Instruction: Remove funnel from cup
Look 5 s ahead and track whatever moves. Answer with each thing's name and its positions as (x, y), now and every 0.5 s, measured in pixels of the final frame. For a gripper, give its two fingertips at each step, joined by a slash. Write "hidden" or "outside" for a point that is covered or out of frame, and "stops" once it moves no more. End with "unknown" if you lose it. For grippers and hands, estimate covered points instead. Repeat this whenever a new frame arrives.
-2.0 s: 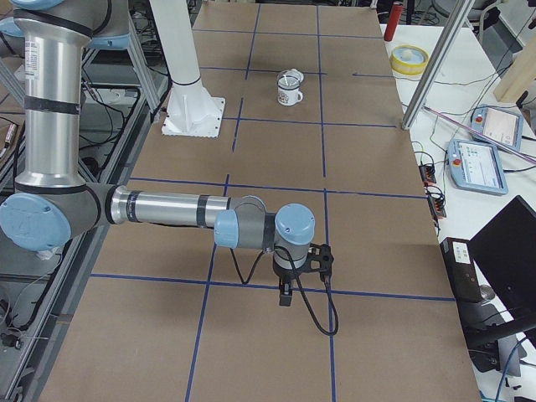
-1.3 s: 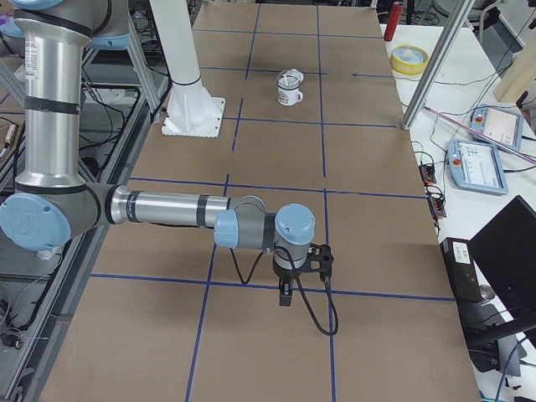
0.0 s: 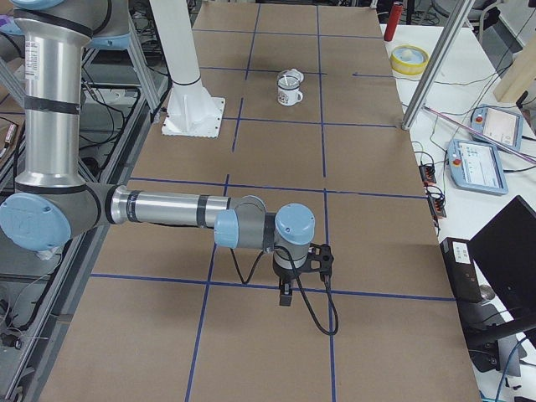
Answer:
clear glass funnel: (289, 81) (289, 81) (289, 81) (289, 81) (289, 81) (289, 81) (289, 81) (289, 80) (289, 80) (289, 77) (295, 70)
robot's left gripper: outside (312, 2)/(310, 9) (311, 26)/(308, 33) (301, 45)/(299, 53) (291, 62)/(291, 72) (289, 70)/(289, 78) (288, 75)/(288, 79) (287, 76)/(287, 77) (287, 76)/(287, 76) (288, 74)/(288, 74) (297, 60)/(297, 61)

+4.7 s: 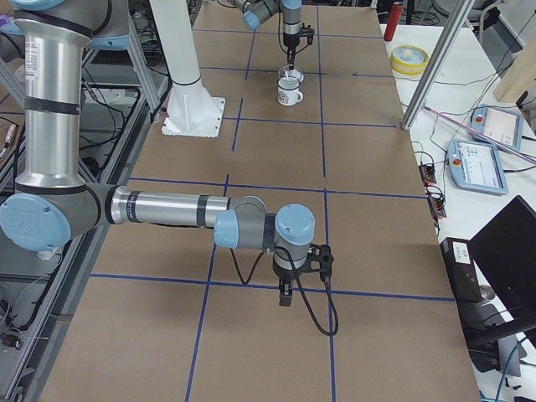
clear glass funnel: (290, 75) (300, 64) (310, 53) (323, 47) (340, 46) (347, 53) (351, 63) (340, 74) (340, 76) stops
robot's left gripper: (290, 70)/(290, 70) (302, 53)/(302, 53) (308, 44)/(308, 44) (323, 47)/(323, 47) (346, 43)/(346, 43) (357, 48)/(357, 48) (347, 59)/(346, 60) (334, 71)/(334, 72) (333, 74)/(333, 74) (337, 74)/(337, 74) (342, 73)/(342, 73)

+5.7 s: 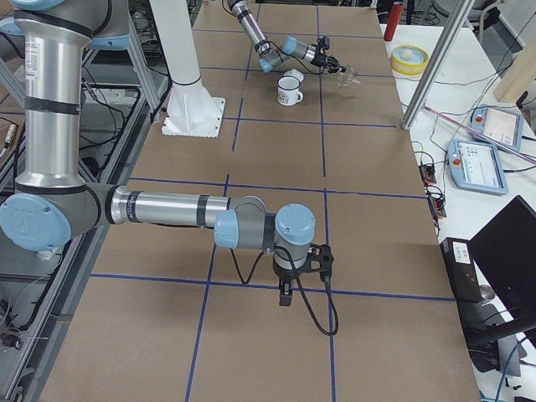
robot's left gripper: (343, 73)/(343, 74) (342, 71)/(342, 76) (341, 67)/(341, 76) (341, 58)/(338, 66) (331, 46)/(327, 53) (314, 49)/(313, 57) (307, 55)/(307, 64) (298, 65)/(299, 74) (294, 69)/(295, 77) (292, 72)/(293, 79) (293, 74)/(293, 79)

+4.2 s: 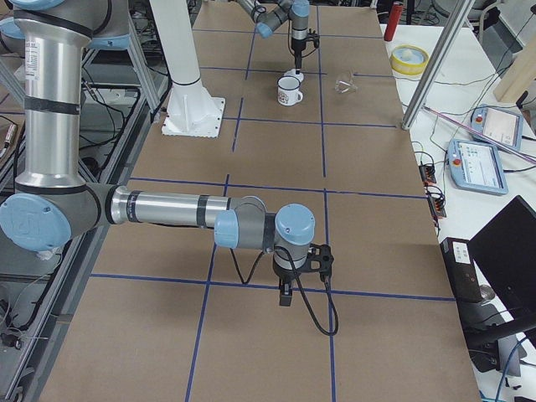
white lid with knob: (293, 76) (293, 76) (293, 76) (293, 74) (292, 71) (290, 66) (288, 60) (287, 54) (288, 60) (289, 68) (291, 77)
robot's left gripper: (293, 70)/(294, 78) (292, 73)/(293, 79) (293, 74)/(293, 79) (293, 74)/(293, 78) (292, 71)/(292, 74) (292, 56)/(292, 60) (294, 39)/(294, 43) (285, 52)/(286, 55) (285, 65)/(286, 69) (290, 73)/(291, 76) (291, 74)/(291, 77)

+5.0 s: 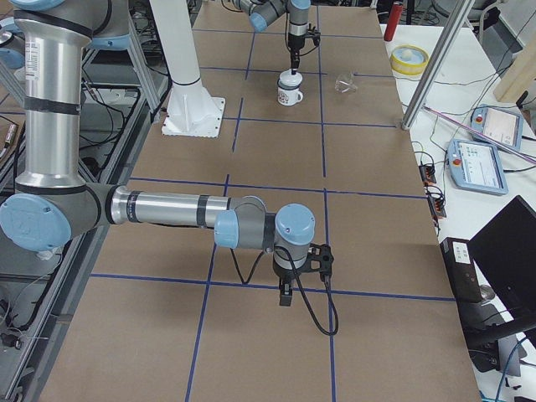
robot's left gripper: (291, 74)/(291, 77) (291, 74)/(291, 77) (290, 74)/(290, 78) (289, 76)/(290, 80) (289, 77)/(289, 81) (289, 77)/(289, 81) (288, 77)/(289, 81) (288, 75)/(289, 81) (288, 71)/(289, 80) (289, 65)/(290, 74) (305, 42)/(304, 51)

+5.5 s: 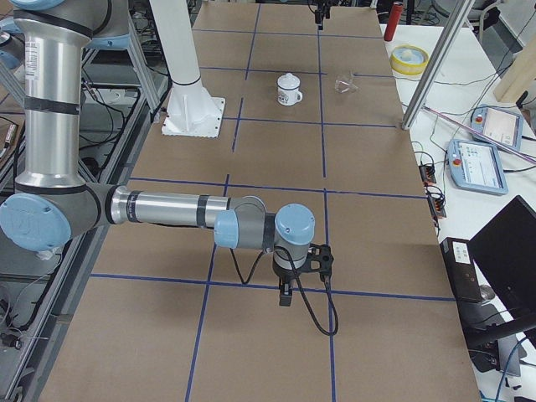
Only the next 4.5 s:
robot's left gripper: (324, 24)/(318, 34) (325, 9)/(320, 17) outside/(307, 3) outside/(297, 5) outside/(296, 5) stops

